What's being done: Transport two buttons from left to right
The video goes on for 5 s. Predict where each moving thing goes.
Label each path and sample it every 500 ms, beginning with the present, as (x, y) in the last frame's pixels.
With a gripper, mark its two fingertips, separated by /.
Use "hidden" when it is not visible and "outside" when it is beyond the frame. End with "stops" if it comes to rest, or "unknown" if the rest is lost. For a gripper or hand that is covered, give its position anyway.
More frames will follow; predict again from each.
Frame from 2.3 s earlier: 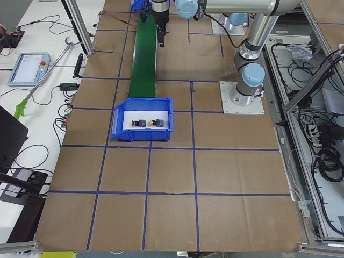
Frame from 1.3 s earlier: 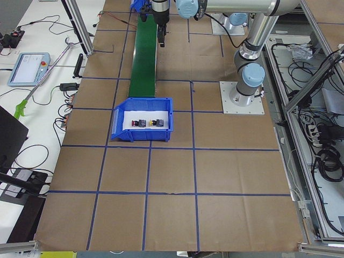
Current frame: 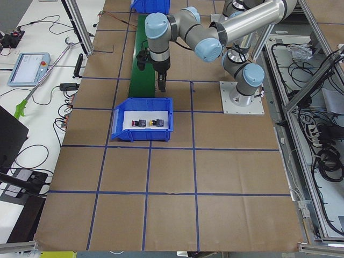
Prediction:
yellow push button: (157, 123) (157, 123) (157, 123) (157, 123) (157, 123) (157, 122) (156, 119) (156, 116) (152, 106) (146, 90) (139, 73)
robot's left gripper: (163, 91)/(164, 76) (164, 106)/(164, 91) (161, 116)/(162, 102) (159, 125)/(160, 112) (159, 130)/(160, 117) (159, 130)/(160, 117) (158, 127)/(159, 121) (157, 124)/(158, 118) (156, 114)/(157, 108) (148, 96)/(149, 90) (141, 75)/(142, 70)

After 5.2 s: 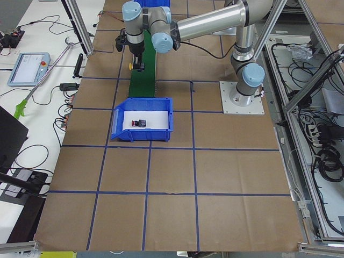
yellow push button: (137, 67) (139, 69) (140, 71) (142, 73) (142, 71) (142, 69) (142, 67) (142, 64) (143, 62) (143, 60) (143, 58)
robot's left gripper: (140, 71)/(141, 66) (139, 72)/(139, 68) (143, 76)/(143, 71) (144, 77)/(144, 71) (142, 72)/(143, 61) (145, 59)/(146, 48) (141, 71)/(143, 59) (140, 92)/(143, 79) (137, 110)/(139, 96) (134, 120)/(136, 106) (133, 127)/(135, 113)

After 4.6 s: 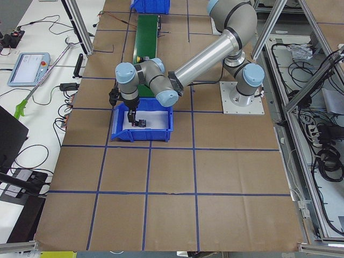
yellow push button: (143, 59) (143, 57) (143, 55) (143, 53) (144, 52) hidden hidden hidden hidden hidden hidden
red push button: (139, 123) (139, 123) (139, 122) (140, 122) (142, 118) (148, 105) (150, 91) (149, 75) (146, 74) (143, 78) (142, 80)
robot's left gripper: (134, 122)/(136, 108) (134, 127)/(136, 114) (135, 129)/(137, 116) (137, 127)/(138, 119) (138, 121)/(138, 117) (144, 110)/(144, 105) (148, 97)/(148, 92) (146, 78)/(146, 74) (147, 74)/(147, 70) (142, 83)/(142, 79) (139, 82)/(139, 78)

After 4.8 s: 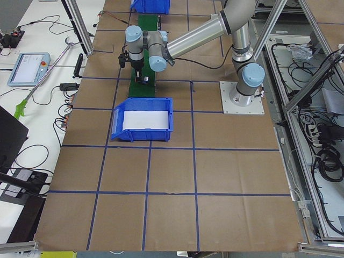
yellow push button: hidden hidden hidden hidden (145, 32) (145, 30) (146, 28) (146, 26) (146, 24) (146, 23) hidden
red push button: (142, 80) (142, 79) (141, 78) (142, 75) (142, 72) (142, 70) (142, 67) (142, 65) (143, 62) (143, 59) (143, 57)
robot's left gripper: (140, 83)/(140, 79) (138, 82)/(138, 76) (141, 74)/(141, 63) (156, 58)/(156, 47) (161, 50)/(162, 40) stops
robot's right gripper: outside outside outside (155, 4)/outside (147, 14)/(149, 7) (146, 21)/(148, 15) (146, 27)/(148, 20) (146, 30)/(148, 23) (149, 28)/(150, 24) (149, 19)/(150, 16) outside

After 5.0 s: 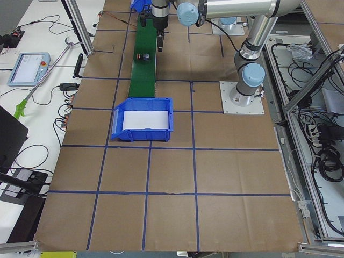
red push button: (143, 57) (143, 55) (144, 53) (144, 51) (144, 48) (144, 46) (144, 44) (144, 42) (144, 40) (145, 38) (145, 36)
robot's right gripper: outside outside outside outside (163, 3)/(163, 1) (161, 2)/outside outside outside outside outside (155, 1)/outside

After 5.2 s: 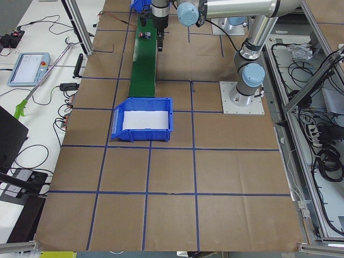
red push button: (145, 35) (145, 33) (145, 31) (145, 29) (146, 27) (146, 26) hidden hidden hidden hidden hidden
robot's right gripper: (156, 3)/outside (151, 7)/(153, 1) (146, 14)/(148, 8) (144, 18)/(146, 12) (146, 26)/(148, 20) (148, 30)/(149, 24) (147, 23)/(148, 20) outside outside outside (148, 0)/outside

